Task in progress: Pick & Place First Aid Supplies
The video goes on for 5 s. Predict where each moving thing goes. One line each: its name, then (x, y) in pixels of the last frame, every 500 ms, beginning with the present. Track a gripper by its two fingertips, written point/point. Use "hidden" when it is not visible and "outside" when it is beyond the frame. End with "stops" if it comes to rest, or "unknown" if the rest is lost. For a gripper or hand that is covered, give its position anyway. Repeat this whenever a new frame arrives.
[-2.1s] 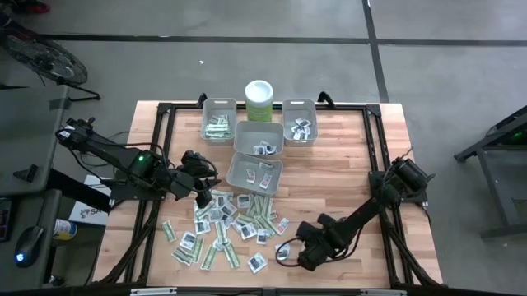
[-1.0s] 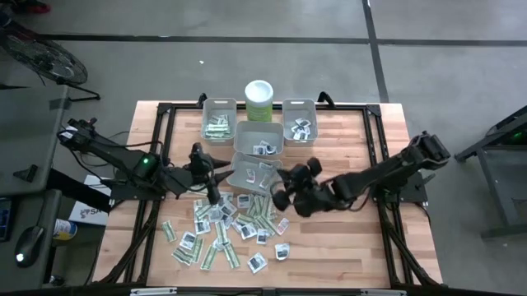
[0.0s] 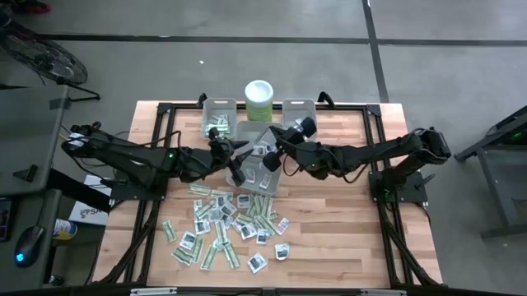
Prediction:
green wrapped bandage: (262, 136) (254, 139) (254, 141) (254, 144) (244, 136) (234, 127) (224, 122) (217, 127) stops
robot's left gripper: (250, 142)/(254, 149) (249, 141)/(253, 147) (248, 139)/(252, 145) (251, 145)/(251, 145) (248, 144)/(248, 144) (233, 134)/(233, 134) (218, 128)/(218, 128) (214, 125)/(214, 125) (214, 125)/(215, 125) (205, 117)/(212, 119) (208, 113)/(214, 116)
robot's right gripper: (271, 128)/(271, 128) (263, 132)/(263, 132) (262, 138)/(262, 138) (261, 140)/(261, 140) (270, 134)/(270, 134) (283, 130)/(287, 126) (288, 137)/(295, 129) (291, 139)/(298, 130) (295, 141)/(301, 132) (296, 141)/(302, 133) (296, 156)/(302, 149)

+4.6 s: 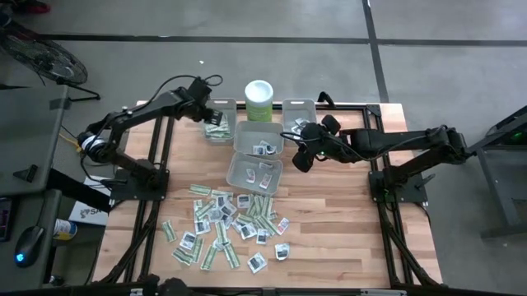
square white and navy wipe packet: (282, 252) (282, 252) (282, 252) (282, 252) (282, 252) (282, 252) (282, 252) (284, 250) (281, 243) (279, 232) hidden
robot's left gripper: (204, 115)/(210, 117) (210, 115)/(216, 118) (216, 134)/(221, 139) (218, 152)/(222, 158) (218, 162)/(222, 169) stops
robot's right gripper: (296, 142)/(303, 133) (297, 160)/(303, 152) (295, 200)/(298, 194) (290, 240)/(289, 232) (289, 257)/(286, 249) (288, 257)/(283, 250) (290, 258)/(285, 252) (290, 254)/(289, 254) (286, 252)/(286, 252) (282, 232)/(282, 232) (284, 179)/(284, 179)

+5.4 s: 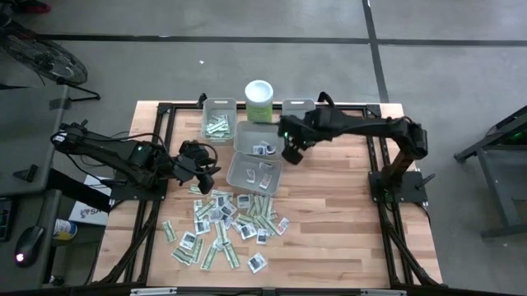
robot's right gripper: (299, 141)/(299, 141) (307, 136)/(307, 136) (306, 127)/(306, 127) (305, 126)/(304, 125) (303, 128)/(302, 121) (297, 157)/(299, 151) (291, 200)/(292, 193) (292, 229)/(289, 221) (285, 229)/(282, 222) (288, 229)/(284, 222) (290, 227)/(289, 224)

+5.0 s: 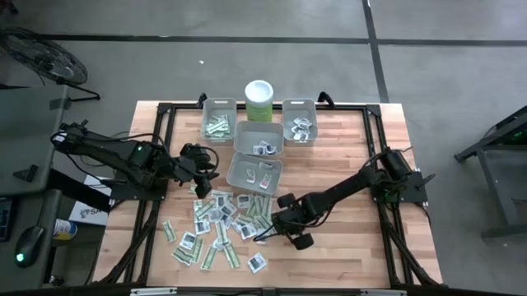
robot's right gripper: (290, 227)/(289, 224) (287, 228)/(287, 227) (262, 202)/(262, 201) (266, 177)/(266, 177) (268, 178)/(269, 174) (265, 191)/(270, 186) (268, 213)/(274, 209) (270, 221)/(277, 217) (272, 215)/(279, 212) stops

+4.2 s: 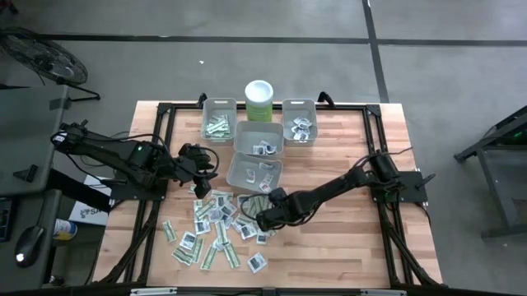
green wrapped bandage: (268, 224) (269, 226) (270, 227) (274, 230) stops
green wrapped bandage: hidden hidden (264, 216) (266, 213) (266, 202) (264, 176) (257, 159) (251, 157) (246, 158) (246, 157) (244, 152)
robot's left gripper: (214, 167)/(217, 174) (213, 167)/(216, 174) (213, 167)/(216, 174) (213, 168)/(217, 175) (219, 168)/(223, 174) (231, 165)/(233, 172) (243, 161)/(245, 169) (243, 156)/(246, 164) (244, 154)/(247, 162) (245, 158)/(245, 159) (242, 155)/(242, 155)
robot's right gripper: (273, 215)/(280, 212) (273, 218)/(279, 215) (278, 216)/(278, 216) (284, 213)/(284, 213) (285, 200)/(285, 200) (279, 172)/(279, 172) (269, 156)/(269, 156) (268, 156)/(268, 156) (261, 155)/(261, 155) (262, 156)/(262, 156) (272, 148)/(277, 142)

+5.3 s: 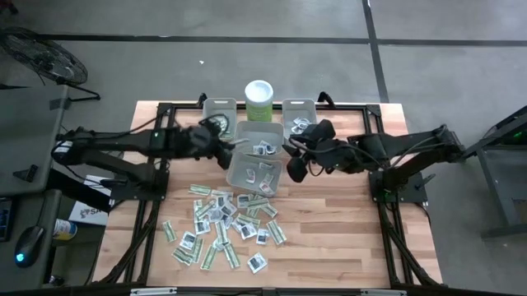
green wrapped bandage: (238, 142) (226, 125) (218, 128) stops
robot's left gripper: (234, 144)/(234, 145) (223, 127)/(223, 127) (219, 126)/(219, 126) (217, 126)/(220, 126) (205, 116)/(212, 119) (211, 118)/(217, 122) (216, 138)/(221, 144) (216, 157)/(220, 164) (216, 162)/(220, 169) stops
robot's right gripper: (283, 146)/(291, 138) (287, 147)/(294, 139) (287, 147)/(294, 139) (289, 148)/(296, 140) (289, 152)/(296, 144) (291, 175)/(295, 164) (284, 215)/(284, 204) (282, 241)/(278, 231) (280, 249)/(276, 239) stops

